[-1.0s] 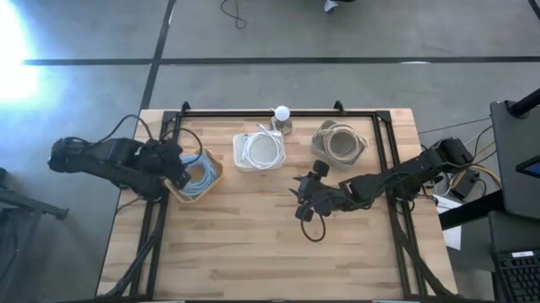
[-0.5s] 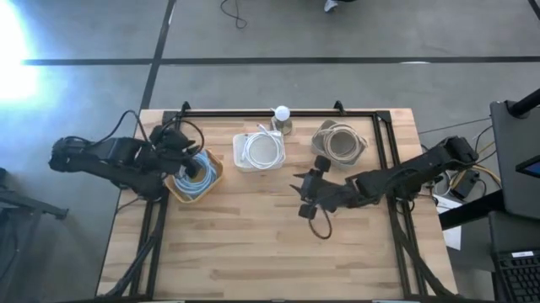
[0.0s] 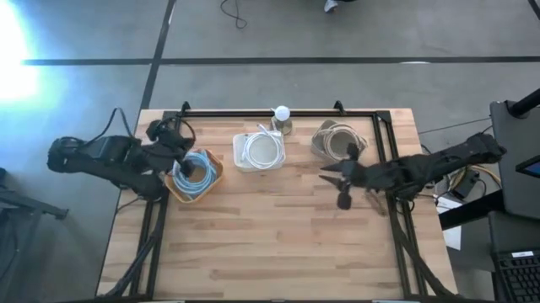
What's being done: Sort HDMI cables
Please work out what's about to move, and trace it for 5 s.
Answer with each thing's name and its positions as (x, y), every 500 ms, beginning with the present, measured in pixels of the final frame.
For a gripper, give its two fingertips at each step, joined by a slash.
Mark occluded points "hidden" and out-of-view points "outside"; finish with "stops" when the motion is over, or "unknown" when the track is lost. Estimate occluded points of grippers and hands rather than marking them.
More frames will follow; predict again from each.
robot's left gripper: (195, 139)/(196, 139) (208, 158)/(208, 158) (193, 163)/(193, 163) (205, 178)/(205, 178) (209, 180)/(209, 180) stops
robot's right gripper: (320, 176)/(321, 170) (339, 175)/(339, 170) (350, 179)/(349, 175) (353, 184)/(352, 182) (349, 188)/(348, 186) (345, 192)/(344, 189) stops

